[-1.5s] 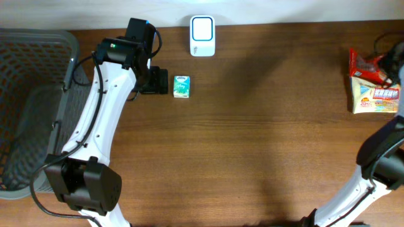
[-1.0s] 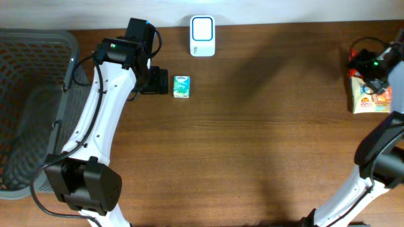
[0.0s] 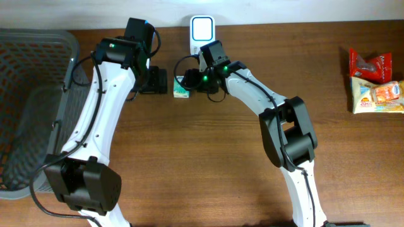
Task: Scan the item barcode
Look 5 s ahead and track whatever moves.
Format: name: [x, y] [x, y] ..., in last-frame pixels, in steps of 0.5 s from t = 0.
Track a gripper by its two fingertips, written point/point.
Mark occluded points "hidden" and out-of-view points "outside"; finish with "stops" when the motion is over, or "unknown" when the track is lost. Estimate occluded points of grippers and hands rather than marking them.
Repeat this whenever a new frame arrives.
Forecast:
small teal tissue pack: [182, 87] [202, 88] [222, 89] [230, 90] [224, 89] [223, 89] [227, 91] [227, 91] hidden [213, 88] [214, 87]
robot's right gripper: [182, 84]/[196, 86] [198, 92]/[198, 92] [266, 94]/[282, 99] [218, 73]/[233, 74] [226, 86]/[227, 87] [210, 82]/[210, 82] [256, 92]/[263, 96] [218, 93]/[227, 91] [223, 92]/[227, 91] [201, 72]/[201, 72] [234, 89]/[239, 92]

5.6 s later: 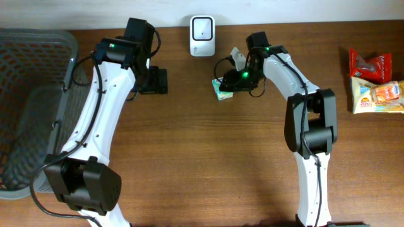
small teal tissue pack: [222, 88] [214, 43] [202, 39] [317, 52] [365, 75] [369, 80] hidden hidden [369, 80] stops
robot's right gripper: [221, 89]/[231, 89] [221, 46]/[222, 46] [210, 27]/[210, 27] [324, 41]/[324, 41] [367, 66]/[392, 83] [325, 67]/[355, 81] [287, 83]/[328, 81] [290, 151]/[329, 147] [278, 143]/[313, 138] [272, 137]/[305, 132] [286, 136]/[319, 136]

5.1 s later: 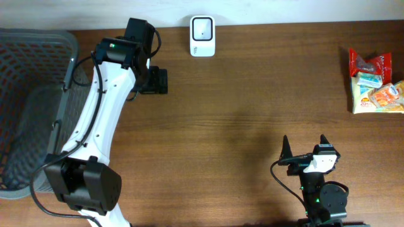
robot's left gripper: [127, 90]/[160, 88] [127, 90]/[160, 88] [127, 91]/[160, 90] [141, 105]/[172, 112] [129, 140]/[161, 148] [108, 143]/[142, 144] [96, 146]/[131, 142] stops

